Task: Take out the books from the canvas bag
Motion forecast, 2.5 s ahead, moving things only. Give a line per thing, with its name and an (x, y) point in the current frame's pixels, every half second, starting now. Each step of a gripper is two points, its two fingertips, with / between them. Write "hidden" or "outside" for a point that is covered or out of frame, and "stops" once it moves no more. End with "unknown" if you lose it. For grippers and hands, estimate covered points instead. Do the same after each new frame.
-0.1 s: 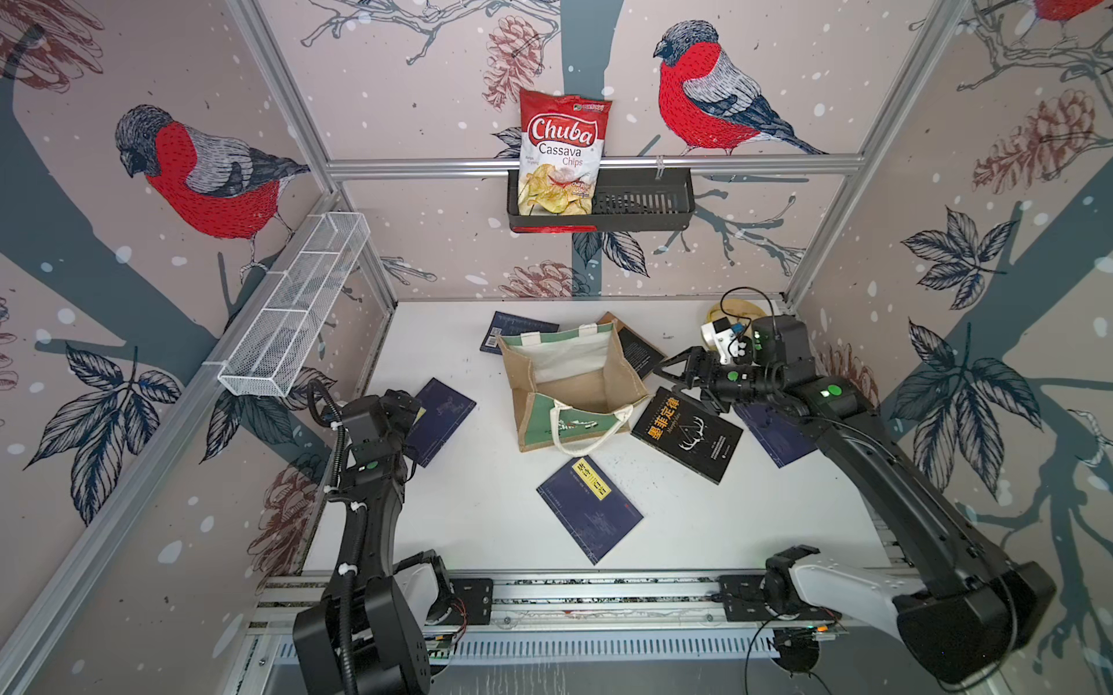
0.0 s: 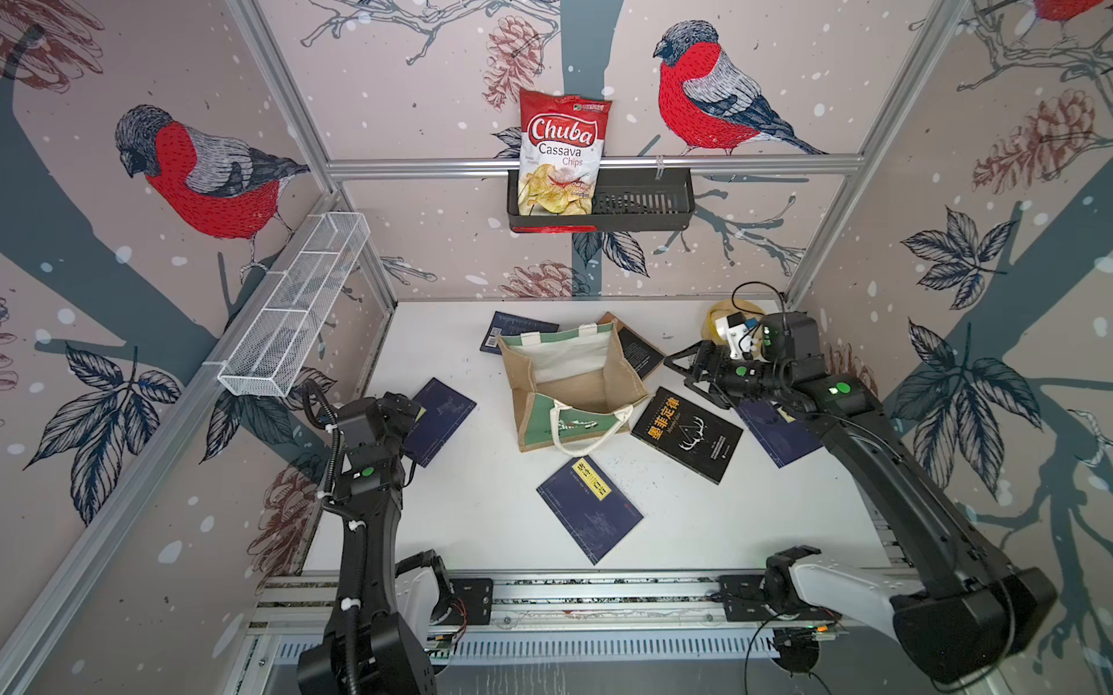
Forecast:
robot's left gripper: (381, 437)/(401, 396) (386, 421)/(424, 394) (421, 425)/(461, 419) (445, 393)/(485, 395) (435, 392)/(476, 391) (435, 392)/(476, 391)
robot's right gripper: (666, 361)/(685, 381) (745, 379)/(777, 400) (768, 427)/(812, 450) (780, 421)/(823, 447) (749, 387)/(792, 402) (746, 384)/(790, 397)

